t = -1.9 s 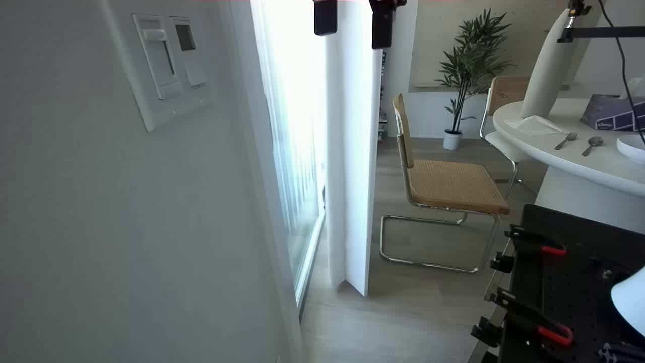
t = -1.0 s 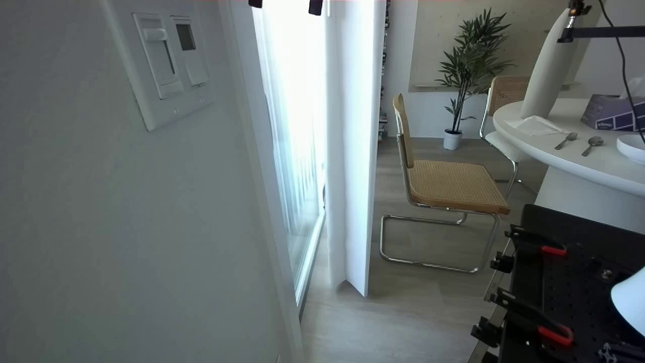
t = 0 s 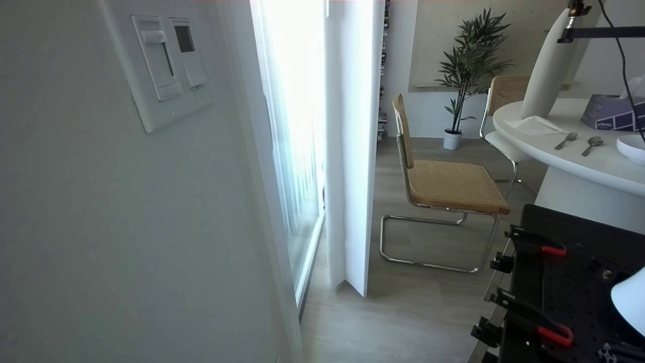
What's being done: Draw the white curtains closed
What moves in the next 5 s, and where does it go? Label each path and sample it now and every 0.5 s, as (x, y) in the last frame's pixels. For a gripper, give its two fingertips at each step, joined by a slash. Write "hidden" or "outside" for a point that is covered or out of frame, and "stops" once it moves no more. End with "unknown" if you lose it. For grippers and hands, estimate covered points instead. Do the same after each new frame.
white curtain: (352, 141) (352, 141) (352, 141) (352, 141) (352, 141) (351, 141) (348, 141) (343, 140) (338, 140) (337, 142) (350, 147)

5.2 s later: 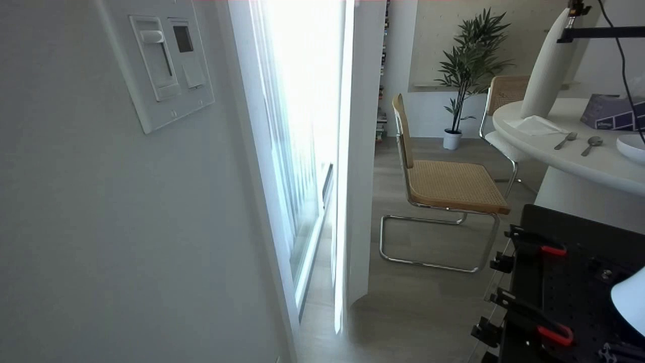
white curtain: (358, 149) (353, 165) (330, 161) (325, 163) (336, 168) (319, 161) (318, 159) (316, 158) (323, 164) (337, 170) (334, 167)
black robot gripper: outside outside outside outside outside outside outside outside outside (349, 50)/(361, 61) (445, 45)/(466, 53)

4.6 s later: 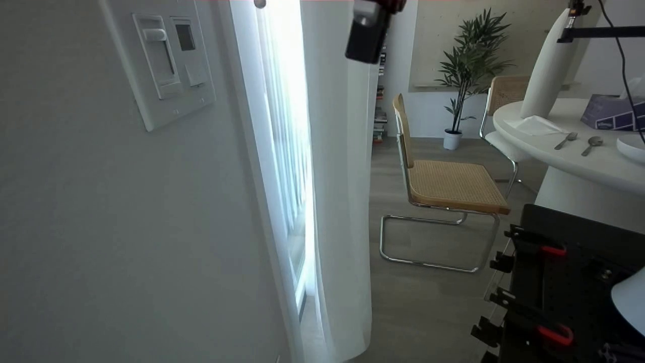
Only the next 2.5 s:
white curtain: (340, 171) (333, 165) (327, 168) (341, 171) (351, 171) (353, 171)
black robot gripper: (349, 50)/(361, 61) (469, 44)/(492, 51) outside outside outside outside

